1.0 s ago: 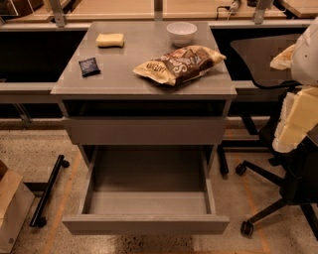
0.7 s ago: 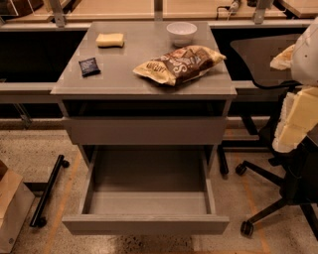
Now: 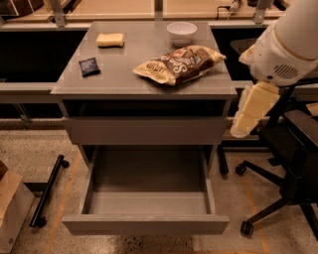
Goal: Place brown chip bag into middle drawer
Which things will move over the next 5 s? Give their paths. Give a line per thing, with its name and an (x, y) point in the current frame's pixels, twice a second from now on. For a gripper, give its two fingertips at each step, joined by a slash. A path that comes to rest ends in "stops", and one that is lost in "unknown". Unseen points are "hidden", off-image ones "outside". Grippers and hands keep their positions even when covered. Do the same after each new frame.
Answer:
white robot gripper with yellow fingers: (238, 133)/(241, 60) (211, 115)/(218, 52) (200, 99)/(210, 38) (188, 93)/(200, 35) (170, 82)/(183, 32) (168, 80)/(180, 37) (166, 78)/(177, 41) (168, 83)/(178, 48) (167, 85)/(177, 52) (171, 77)/(176, 61) (172, 70)/(175, 60)

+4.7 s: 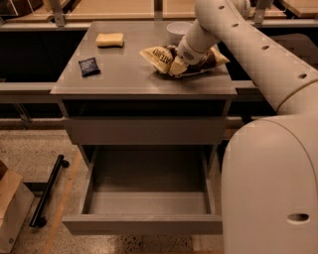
brown chip bag: (184, 61) (175, 65) (170, 66) (167, 83) (164, 103) (162, 118) (161, 126) (160, 140) (163, 161) (163, 169) (163, 173)
white robot gripper with yellow fingers: (172, 74)/(175, 63) (172, 68)/(175, 58) (172, 66)/(174, 54) (168, 82)/(171, 69) (164, 101)/(166, 88) (161, 116)/(164, 103) (160, 123)/(163, 111) (160, 137)/(162, 126) (164, 158)/(165, 148) (165, 166)/(166, 156) (165, 171)/(166, 161)

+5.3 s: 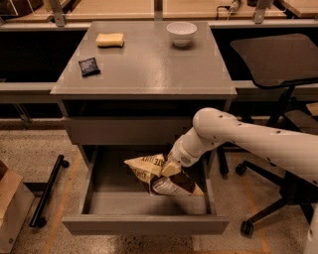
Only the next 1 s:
brown chip bag: (163, 176) (168, 183) (173, 189)
white robot gripper with yellow fingers: (164, 175)/(166, 165) (168, 181)/(169, 172) (172, 187)/(173, 178)

